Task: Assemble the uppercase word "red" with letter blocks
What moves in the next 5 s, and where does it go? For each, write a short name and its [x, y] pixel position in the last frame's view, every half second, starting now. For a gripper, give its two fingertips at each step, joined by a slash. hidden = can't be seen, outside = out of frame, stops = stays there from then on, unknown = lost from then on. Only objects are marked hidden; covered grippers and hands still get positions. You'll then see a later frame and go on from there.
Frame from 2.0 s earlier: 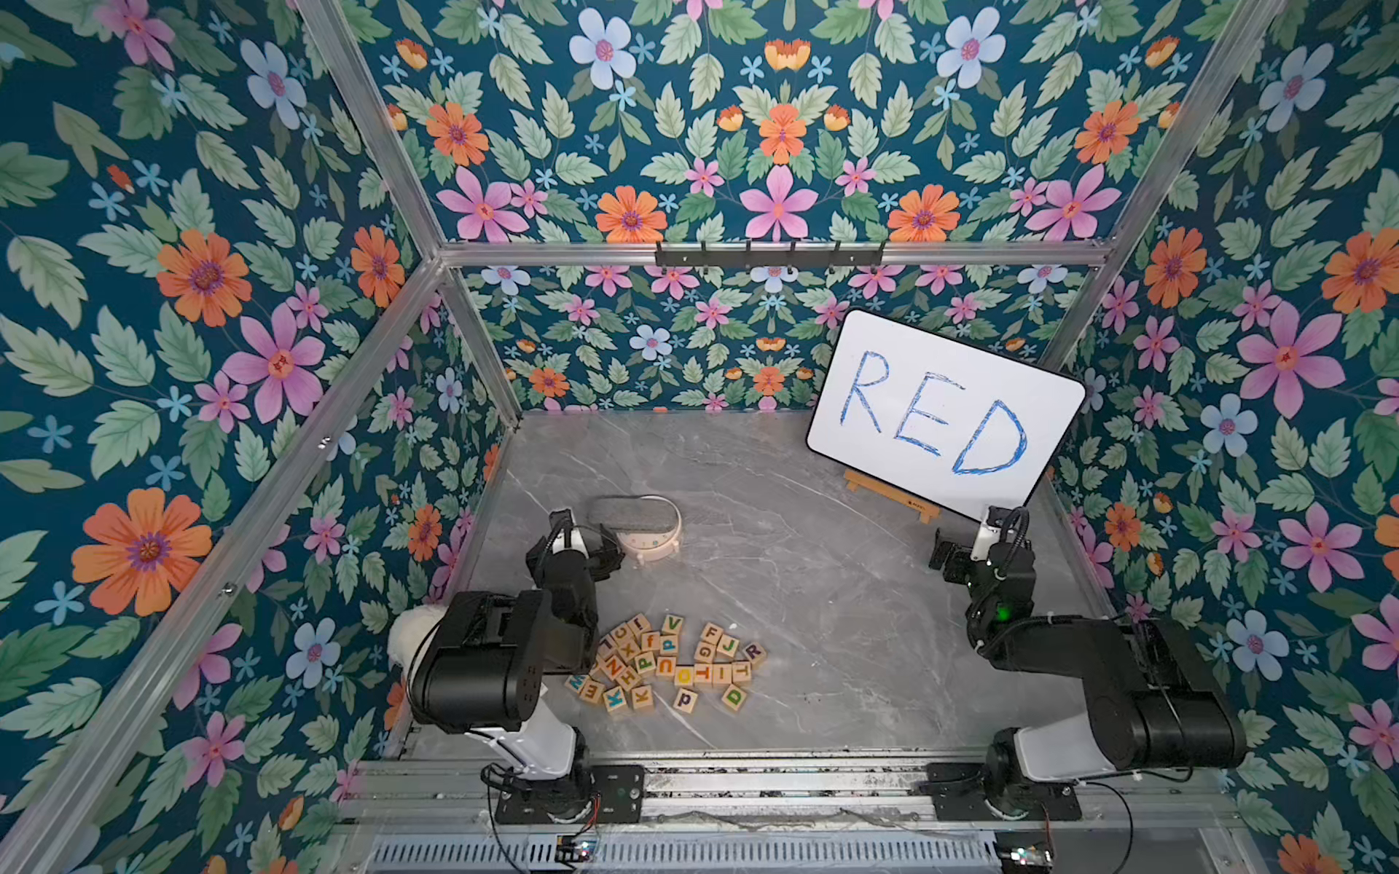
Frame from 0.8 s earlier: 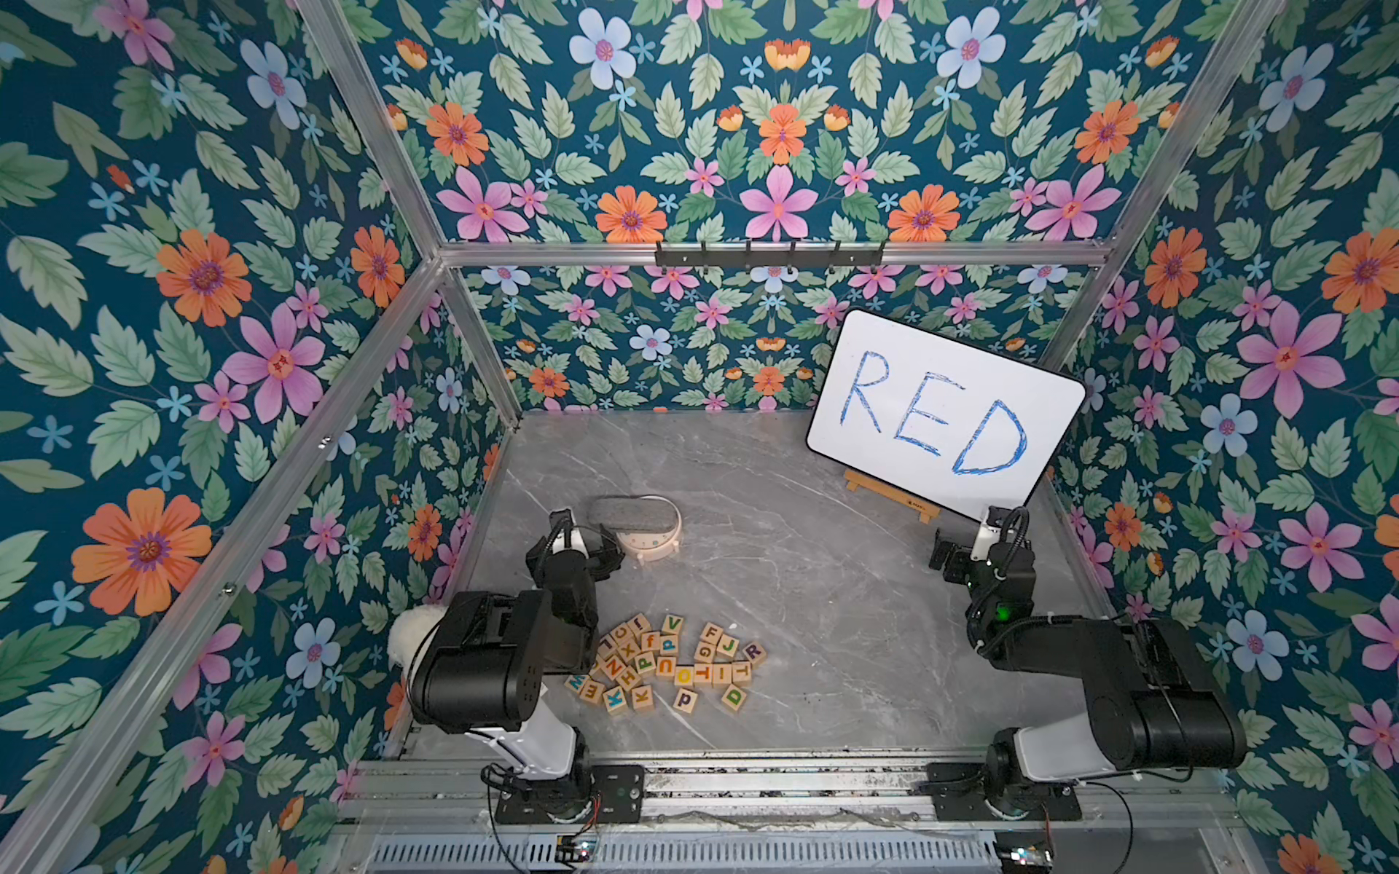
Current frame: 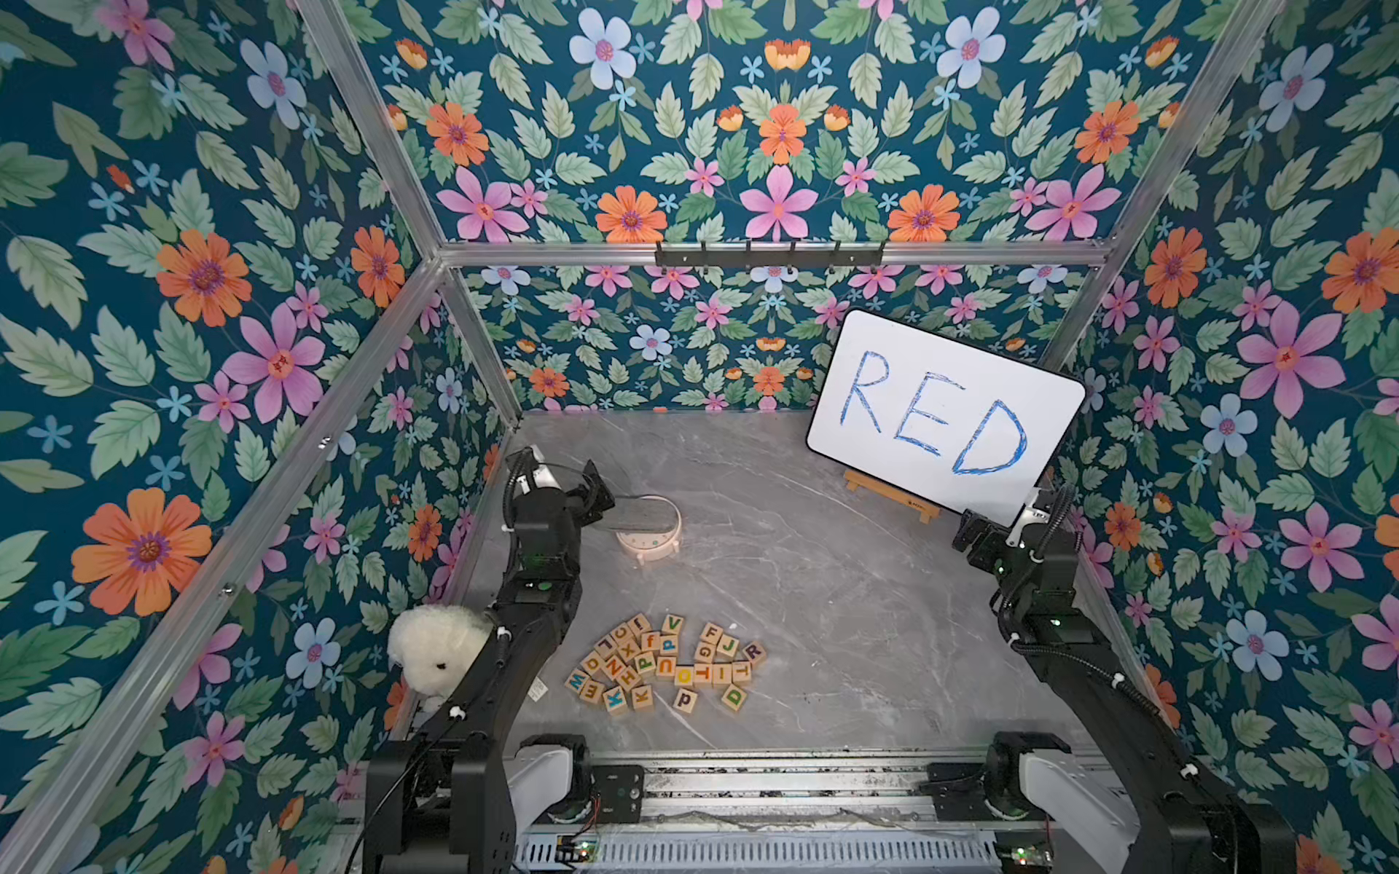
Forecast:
robot's left gripper: [534, 486]/[587, 464] [550, 519]/[600, 494] [556, 546]/[604, 520] [620, 570]/[667, 558] [610, 621]/[654, 601] [586, 656]/[630, 629] [574, 674]/[617, 640] [582, 668]/[620, 636] [598, 658]/[632, 633] [624, 649]/[659, 628] [617, 655]/[651, 633]
robot's right gripper: [966, 513]/[1019, 535] [966, 533]/[1015, 561] [951, 536]/[997, 560] [905, 545]/[951, 560] [833, 591]/[877, 578] [795, 609]/[833, 582] [803, 610]/[843, 581] [809, 609]/[851, 580] [798, 605]/[835, 576] [797, 642]/[829, 620] [787, 655]/[817, 633]

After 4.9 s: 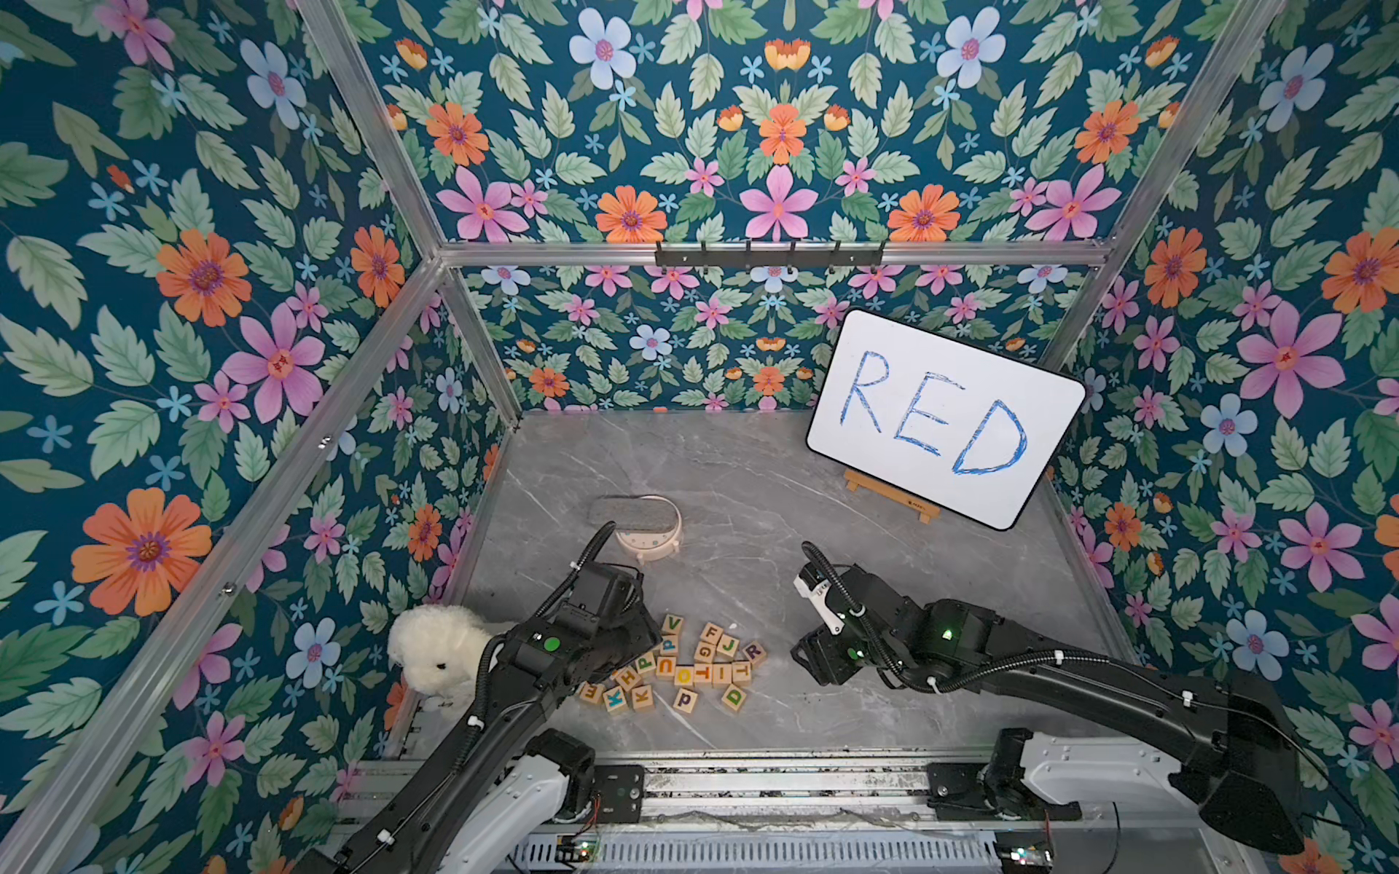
robot's right gripper: [793, 655]/[823, 633] [789, 657]/[817, 637] [797, 652]/[827, 634] [796, 655]/[825, 636] [778, 653]/[802, 636] [743, 652]/[765, 637] [744, 654]/[764, 641] [748, 656]/[767, 644] [755, 651]/[771, 642] [808, 588]/[827, 586] [840, 558]/[858, 560]

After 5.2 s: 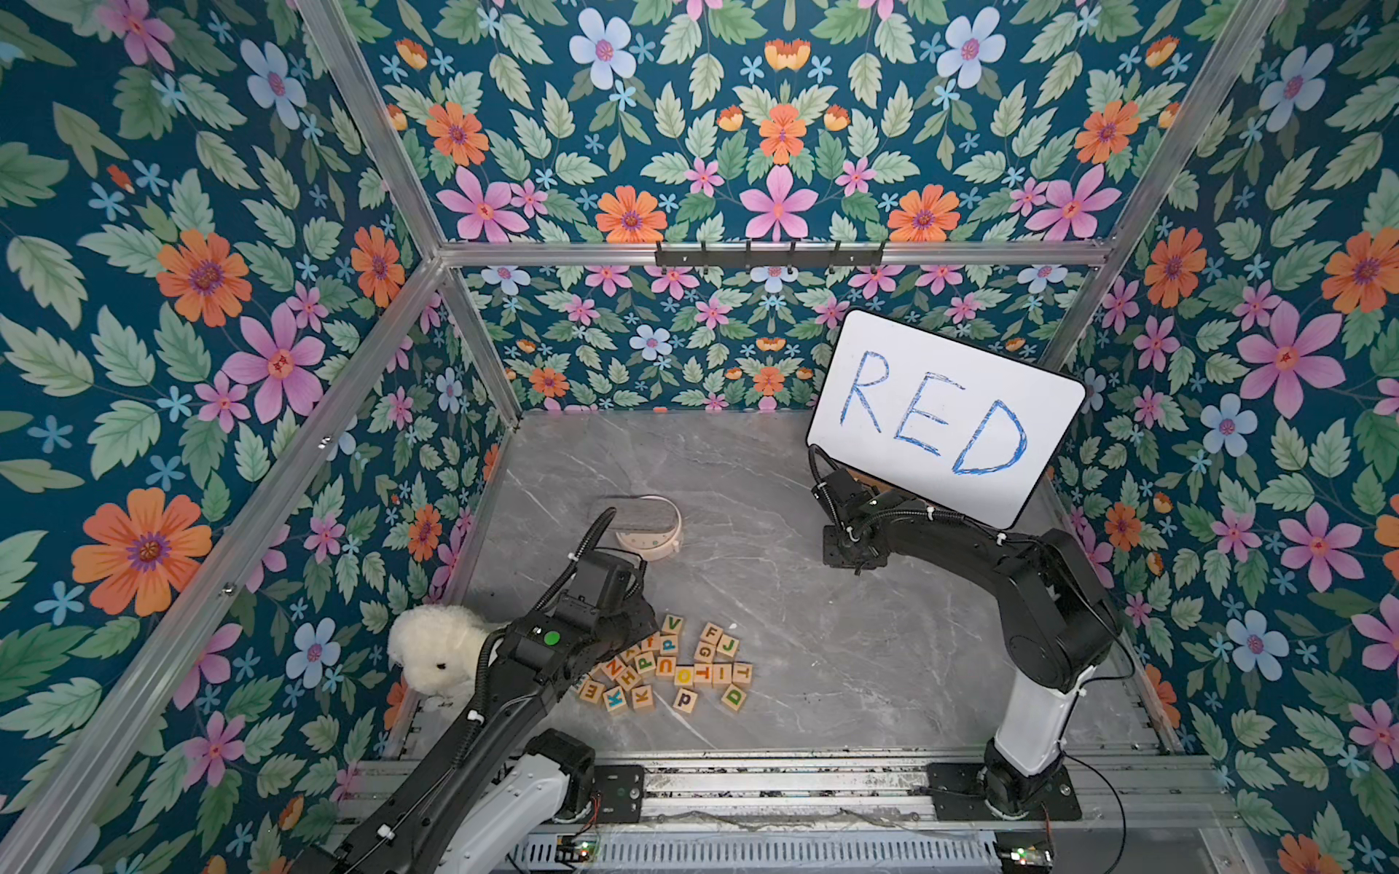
robot's left gripper: [626, 627]/[652, 612] [623, 630]/[651, 614] [621, 631]/[650, 614] [611, 633]/[642, 613] [595, 642]/[630, 618] [594, 675]/[623, 647] [589, 695]/[614, 663] [576, 705]/[600, 675] [578, 717]/[599, 687] stops
robot's right gripper: [839, 556]/[857, 556] [837, 552]/[855, 552] [833, 546]/[856, 545] [834, 534]/[860, 532] [800, 550]/[824, 540] [777, 573]/[798, 559] [783, 569]/[804, 555] [786, 566]/[808, 551] [790, 563]/[812, 548] stops

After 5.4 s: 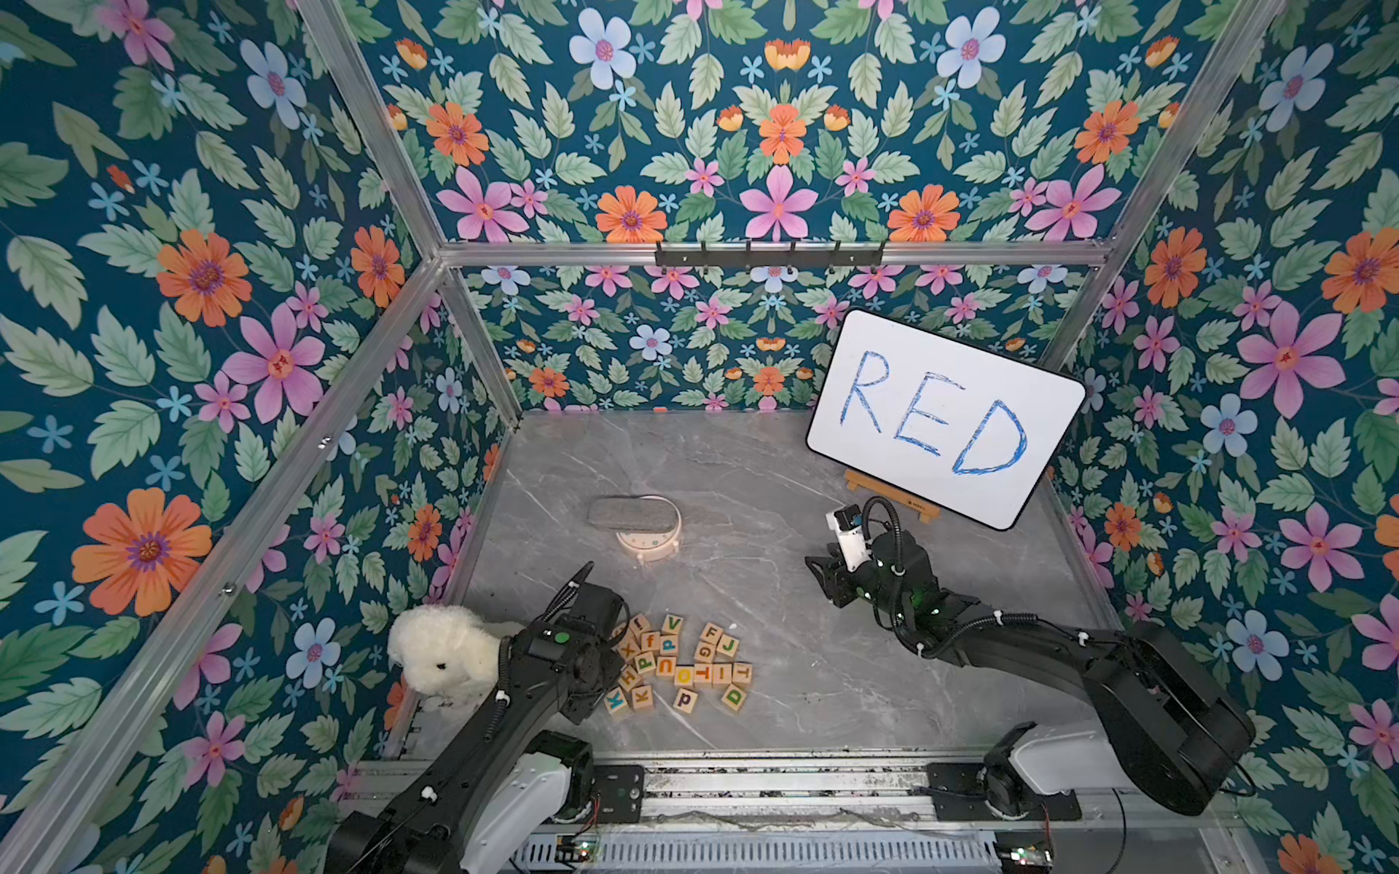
robot's left gripper: [589, 698]/[601, 683] [595, 614]/[610, 602] [702, 543]/[719, 543] [766, 611]/[779, 621] [762, 629]/[774, 640] [763, 601]/[790, 622] [680, 573]/[715, 580] [645, 595]/[680, 586] [625, 614]/[659, 598] [616, 625]/[650, 607] [648, 605]/[679, 590]
robot's right gripper: [806, 560]/[827, 548] [817, 539]/[838, 530] [862, 549]/[886, 548] [907, 607]/[935, 614] [886, 637]/[918, 642] [853, 641]/[889, 637] [798, 642]/[831, 625] [756, 628]/[785, 608] [760, 636]/[780, 619] [766, 632]/[779, 621] [841, 576]/[859, 572]

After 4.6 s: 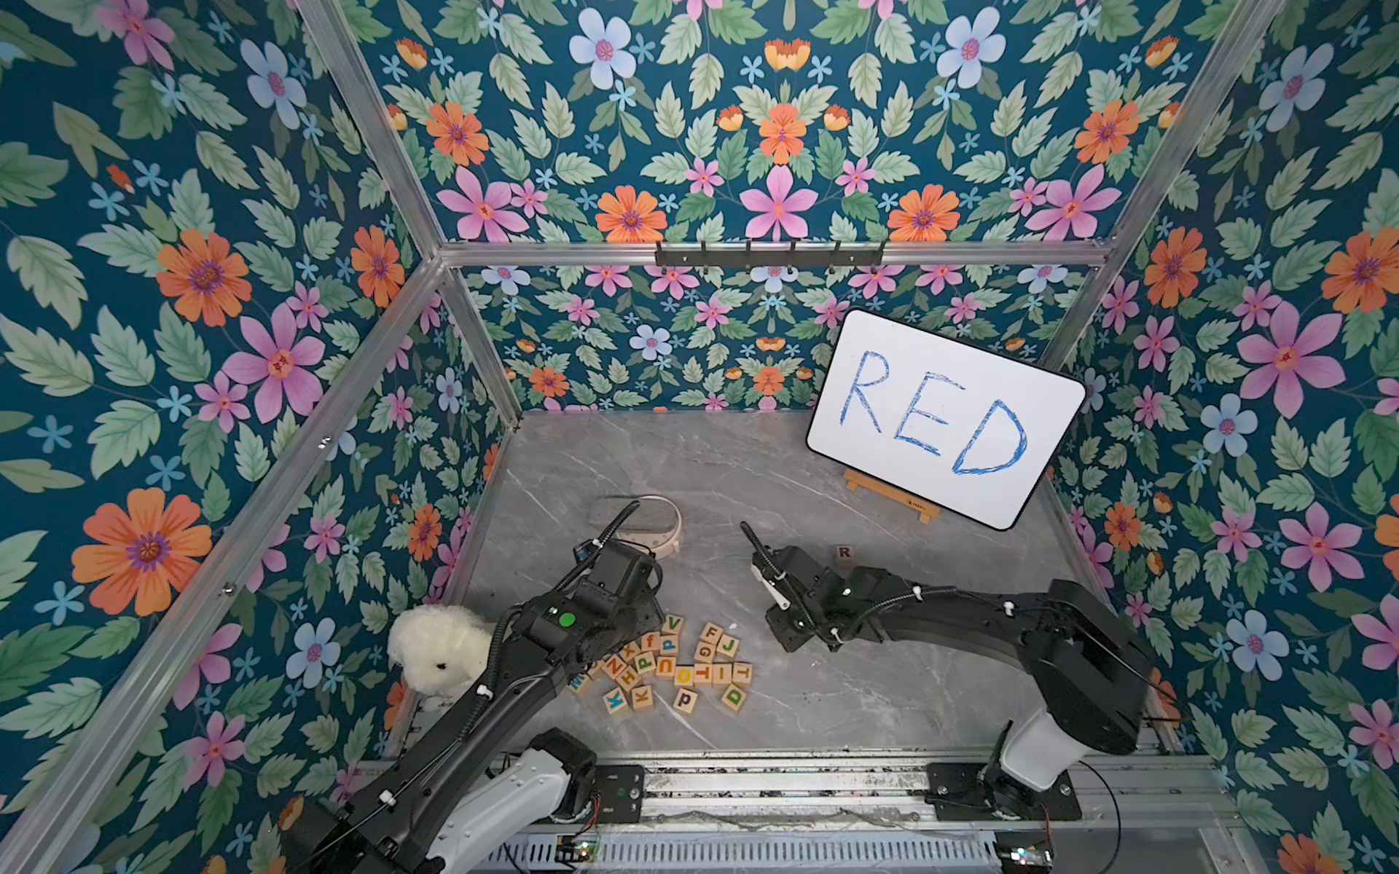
robot's left gripper: [619, 624]/[652, 606] [666, 601]/[696, 587] [712, 614]/[743, 607] [706, 614]/[738, 607] [701, 613]/[734, 607] [700, 614]/[733, 608] [700, 614]/[733, 608] [695, 610]/[728, 604] [674, 630]/[704, 618] [648, 633]/[679, 619] [632, 633]/[663, 619]
robot's right gripper: [773, 624]/[786, 614] [874, 567]/[892, 566] [876, 561]/[893, 563] [866, 554]/[882, 555] [860, 560]/[876, 560] [856, 556]/[872, 556] [855, 554]/[876, 554] [862, 540]/[884, 539] [813, 641]/[832, 629] [784, 671]/[802, 655] [765, 700]/[781, 678]

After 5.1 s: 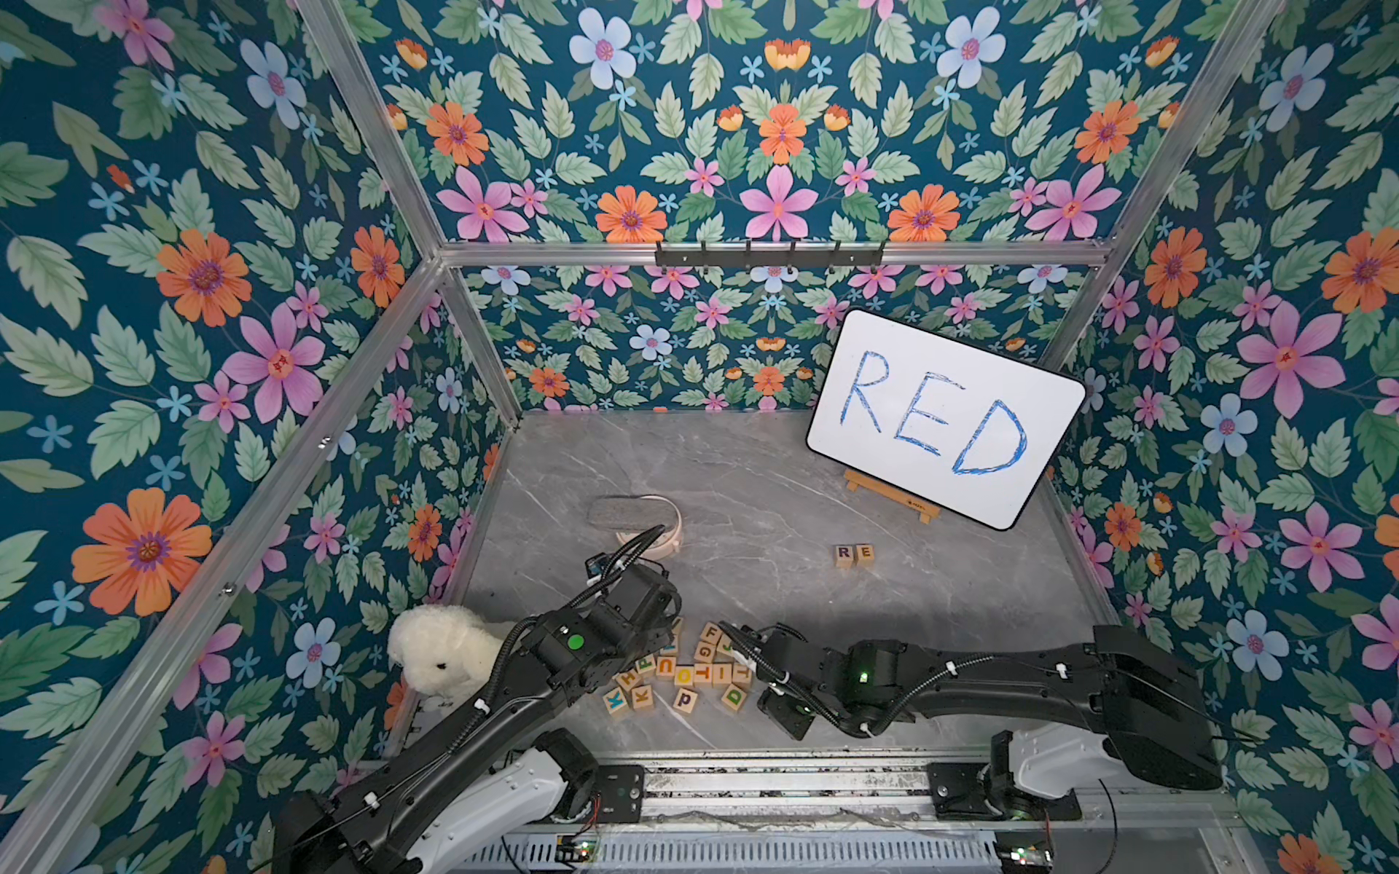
robot's left gripper: [628, 634]/[660, 620] [615, 640]/[648, 624] [610, 644]/[643, 627] [610, 648]/[644, 631] [610, 650]/[644, 632] [612, 647]/[646, 628] [612, 648]/[646, 629] [614, 648]/[647, 629] [639, 618]/[672, 603] [699, 593]/[731, 585] [713, 589]/[745, 583]
robot's right gripper: [762, 706]/[777, 683] [747, 728]/[761, 699] [738, 728]/[752, 699] [731, 723]/[746, 694] [731, 709]/[748, 682] [726, 707]/[743, 679] [726, 702]/[739, 681] [735, 705]/[745, 689] [752, 660]/[766, 645] [896, 546]/[914, 550] [898, 553]/[915, 557]

